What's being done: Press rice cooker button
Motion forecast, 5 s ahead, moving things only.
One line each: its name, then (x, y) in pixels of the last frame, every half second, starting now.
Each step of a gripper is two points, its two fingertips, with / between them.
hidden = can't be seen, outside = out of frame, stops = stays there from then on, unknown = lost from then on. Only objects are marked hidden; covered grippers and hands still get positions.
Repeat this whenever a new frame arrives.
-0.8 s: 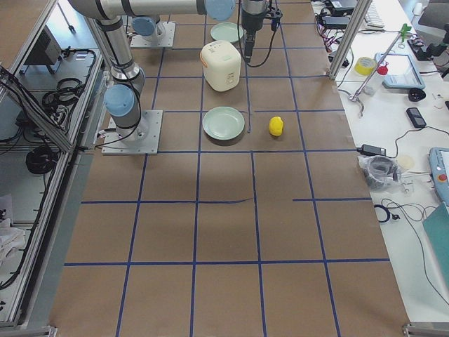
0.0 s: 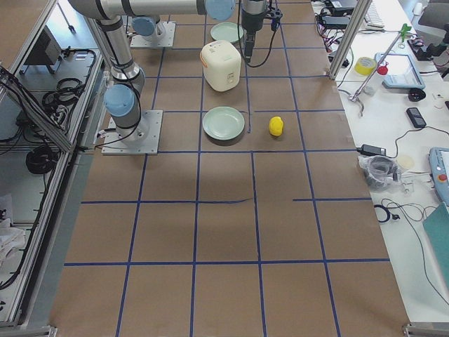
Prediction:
black robot gripper: (248, 62)/(248, 60) (247, 61)/(247, 59) (246, 61)/(246, 59) (242, 57)/(242, 55) (235, 51)/(235, 49) (233, 52)/(233, 50) (232, 54)/(232, 52) (230, 57)/(230, 55) stops

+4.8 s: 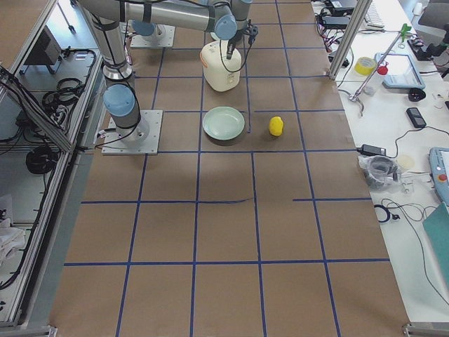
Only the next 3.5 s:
cream rice cooker: (221, 65) (221, 65) (221, 65) (220, 60) (220, 56) stops
black robot gripper: (229, 60)/(229, 58) (229, 60)/(229, 58) (229, 59)/(229, 57) (233, 51)/(233, 49) (236, 44)/(236, 41) (240, 44)/(240, 42) (243, 50)/(243, 48) (246, 56)/(246, 53)

